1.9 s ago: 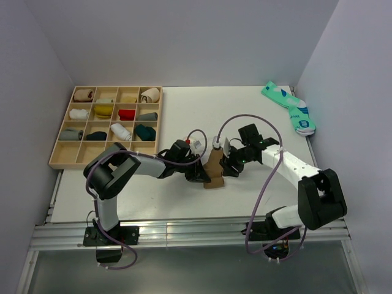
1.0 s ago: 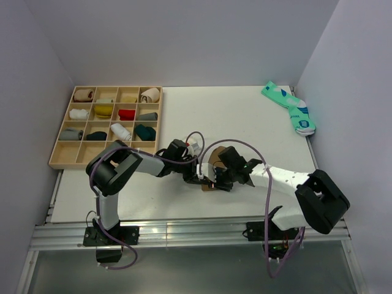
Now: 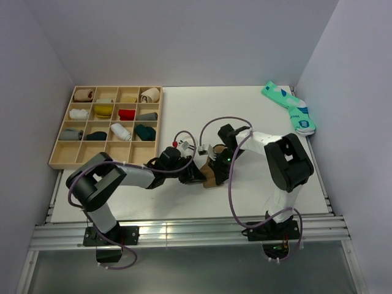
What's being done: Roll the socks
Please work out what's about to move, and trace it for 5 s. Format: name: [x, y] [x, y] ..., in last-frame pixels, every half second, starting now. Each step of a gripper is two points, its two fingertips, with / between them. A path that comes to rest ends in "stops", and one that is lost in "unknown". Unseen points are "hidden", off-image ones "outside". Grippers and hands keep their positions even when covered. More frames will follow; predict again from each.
brown sock: [214, 168] [214, 170] [214, 170] [214, 170] [214, 170] [214, 170] [215, 171] [216, 171] [217, 173] [219, 173] [220, 174]
robot's left gripper: [203, 179]/[206, 178] [202, 172]/[207, 173] [206, 178]/[211, 180] [209, 178]/[214, 181] [209, 179]/[214, 182] [209, 180]/[214, 183] [211, 181]/[215, 183] [214, 183]/[214, 183] [214, 185]/[214, 185] stops
robot's right gripper: [217, 184]/[218, 182] [218, 185]/[218, 184] [219, 186]/[219, 185] [219, 185]/[219, 184] [219, 186]/[219, 185] [219, 186]/[219, 185] [219, 186]/[220, 185] [220, 186]/[221, 184] [221, 175]/[223, 170] [226, 171]/[229, 165] [230, 181]/[232, 172]

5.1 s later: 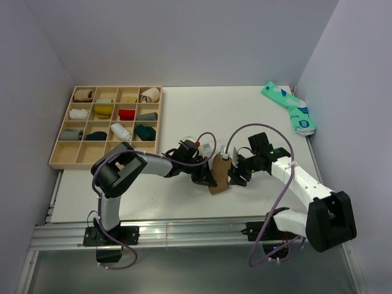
robot's left gripper: [216, 186]/[216, 186] [216, 185]/[216, 185] [216, 185]/[216, 185] [215, 184]/[215, 184] [214, 184]/[214, 183] [209, 181]/[210, 180] [204, 181]/[206, 180] [203, 172]/[209, 172] [211, 170]/[218, 174] [210, 177]/[217, 181] [214, 179]/[214, 179]
robot's right gripper: [229, 183]/[231, 172] [222, 194]/[221, 181] [221, 190]/[221, 181] [220, 190]/[220, 183] [220, 187]/[220, 184] [220, 184]/[220, 182] stops

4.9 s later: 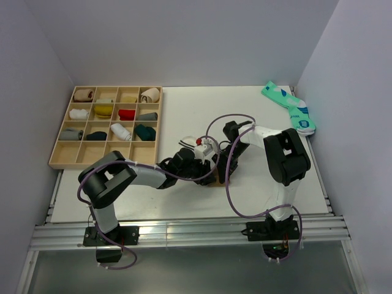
brown sock: [220, 170] [221, 169] [223, 168] [224, 168] [224, 168] [225, 169] [226, 170] [228, 172] [230, 173] stops
robot's left gripper: [212, 178]/[215, 180] [214, 178]/[214, 178] [215, 178]/[215, 178] [215, 178]/[216, 178] [216, 178]/[216, 178] [218, 179]/[218, 179] [223, 180]/[223, 180] [226, 182]/[227, 182] [226, 186]/[226, 186] stops
robot's right gripper: [221, 182]/[222, 181] [221, 180]/[224, 177] [225, 164]/[230, 160] [230, 150]/[236, 146] [226, 157]/[232, 152] [228, 156]/[229, 155] [219, 157]/[221, 155] [217, 158]/[222, 153] [225, 149]/[234, 143] [238, 146]/[246, 140] [241, 178]/[243, 168]

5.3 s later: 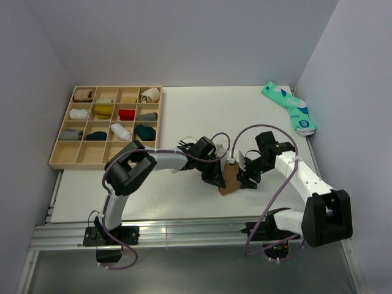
brown sock: [231, 175] [231, 175] [232, 175] [231, 175] [230, 174] [230, 174] [230, 174] [226, 173] [219, 172] [218, 174] [218, 178]
robot's left gripper: [224, 187]/[224, 187] [224, 187]/[224, 187] [224, 187]/[224, 187] [222, 187]/[224, 187] [213, 179]/[218, 178] [219, 165]/[227, 165] [226, 169]/[232, 169] [225, 173]/[225, 173] [211, 170]/[211, 170] [209, 170]/[209, 170] [206, 169]/[208, 168]
robot's right gripper: [240, 188]/[239, 177] [233, 191]/[232, 179] [233, 193]/[232, 181] [233, 190]/[232, 184] [232, 189]/[232, 183] [232, 189]/[232, 183] [232, 188]/[232, 183] [233, 188]/[233, 183] [227, 182]/[227, 177] [226, 187]/[225, 184] [226, 190]/[226, 187]

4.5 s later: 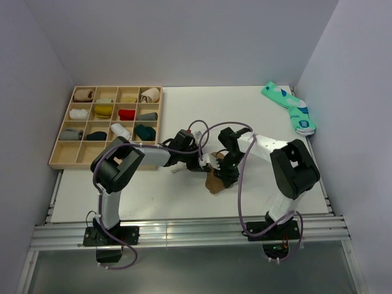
brown sock: [217, 174] [218, 178] [219, 180] stops
robot's left gripper: [209, 170]/[209, 170] [206, 169]/[208, 168] [198, 180]/[201, 179] [211, 186]/[216, 188] [213, 181]/[220, 184] [212, 185]/[220, 189] [216, 184]/[223, 188] [217, 186]/[223, 189] [221, 188]/[221, 188] stops
robot's right gripper: [226, 187]/[225, 184] [226, 190]/[226, 187] [227, 191]/[227, 189] [227, 191]/[226, 188] [229, 191]/[228, 188] [228, 191]/[228, 189] [228, 191]/[228, 189] [228, 191]/[228, 189] [227, 191]/[227, 188] [225, 186]/[226, 179] [227, 169]/[229, 160]

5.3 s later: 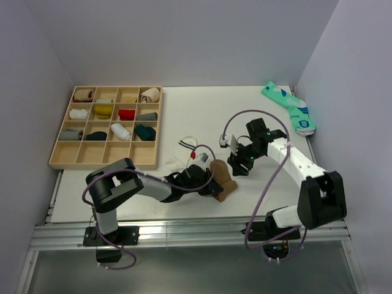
robot's left gripper: [222, 190]/[222, 190] [220, 188]/[220, 188] [220, 187]/[220, 187] [219, 185]/[219, 185] [216, 183]/[216, 183] [200, 177]/[204, 175] [208, 173]/[215, 176] [214, 172]/[222, 175] [217, 176]/[222, 180] [222, 179]/[222, 179] [222, 179]/[222, 179]
robot's right gripper: [233, 175]/[235, 165] [236, 186]/[236, 173] [229, 193]/[227, 181] [227, 192]/[226, 182] [225, 187]/[225, 183] [225, 183]/[225, 180] [225, 181]/[224, 179] [225, 181]/[224, 179] [225, 181]/[224, 180] [225, 182]/[224, 179] [229, 168]/[230, 161]

